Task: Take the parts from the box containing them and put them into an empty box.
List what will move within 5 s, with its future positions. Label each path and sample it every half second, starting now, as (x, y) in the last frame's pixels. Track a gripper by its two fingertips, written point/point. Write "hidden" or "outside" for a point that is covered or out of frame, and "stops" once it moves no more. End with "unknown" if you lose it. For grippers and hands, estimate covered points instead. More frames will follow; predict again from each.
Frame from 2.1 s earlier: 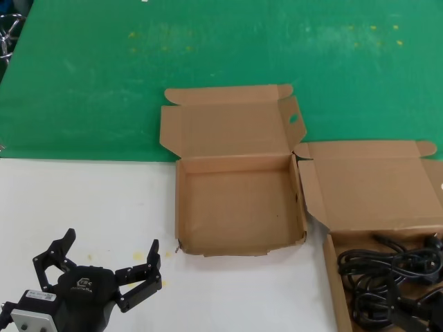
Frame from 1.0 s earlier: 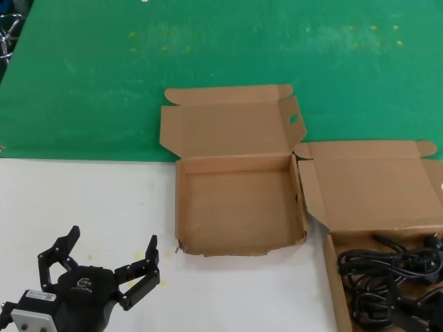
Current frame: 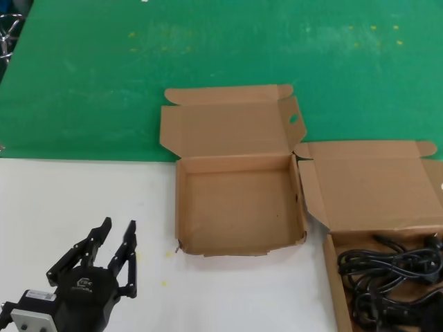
coiled black power cord: (391, 264) (391, 264) (391, 264) (391, 264) (391, 264) (391, 264) (391, 264) (387, 248) (365, 206) (313, 155) (263, 154)
left gripper: (108, 219)/(133, 222) (114, 219)/(128, 221) (118, 220)/(123, 221) stops
right gripper: (372, 284)/(442, 260) outside outside (414, 326)/(418, 249) (392, 317)/(392, 245) (386, 295)/(386, 245) (384, 272)/(383, 252) (381, 253)/(380, 242) (360, 211)/(360, 202) (309, 159)/(309, 150) (258, 157)/(257, 147)

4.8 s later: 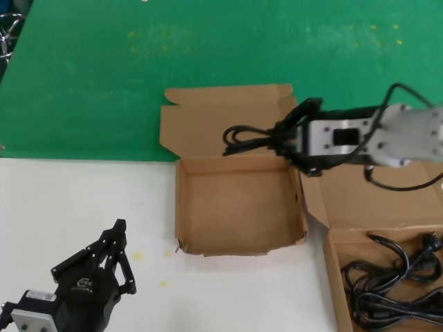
coiled black power cord: (275, 140) (254, 165) (246, 178) (240, 188) stops
left gripper: (118, 220)/(123, 221) (118, 220)/(123, 221) (118, 220)/(123, 221) (118, 220)/(123, 221) (118, 220)/(123, 221) (118, 220)/(123, 221) (118, 220)/(123, 221) (119, 220)/(124, 221) (109, 219)/(132, 223) (90, 223)/(142, 229) (73, 229)/(149, 238)
right gripper: (271, 143)/(270, 133) (251, 171)/(249, 158) (249, 187)/(246, 168) (247, 199)/(243, 170) (246, 189)/(249, 135) (256, 146)/(295, 89) (305, 114)/(379, 85) (322, 108)/(403, 86) (324, 116)/(405, 95) (329, 138)/(410, 119) (339, 168)/(419, 151)

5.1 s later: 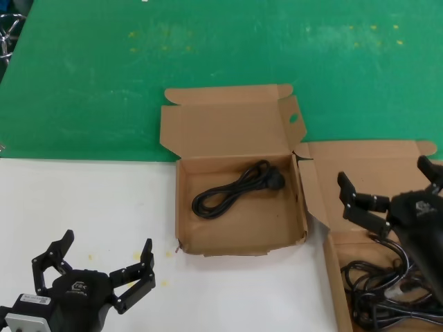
left gripper: (70, 231)/(150, 240) (63, 235)/(148, 244) (60, 237)/(145, 246) stops
right gripper: (341, 174)/(422, 158) (357, 207)/(437, 195) (377, 246)/(442, 234) (388, 270)/(442, 259) stops

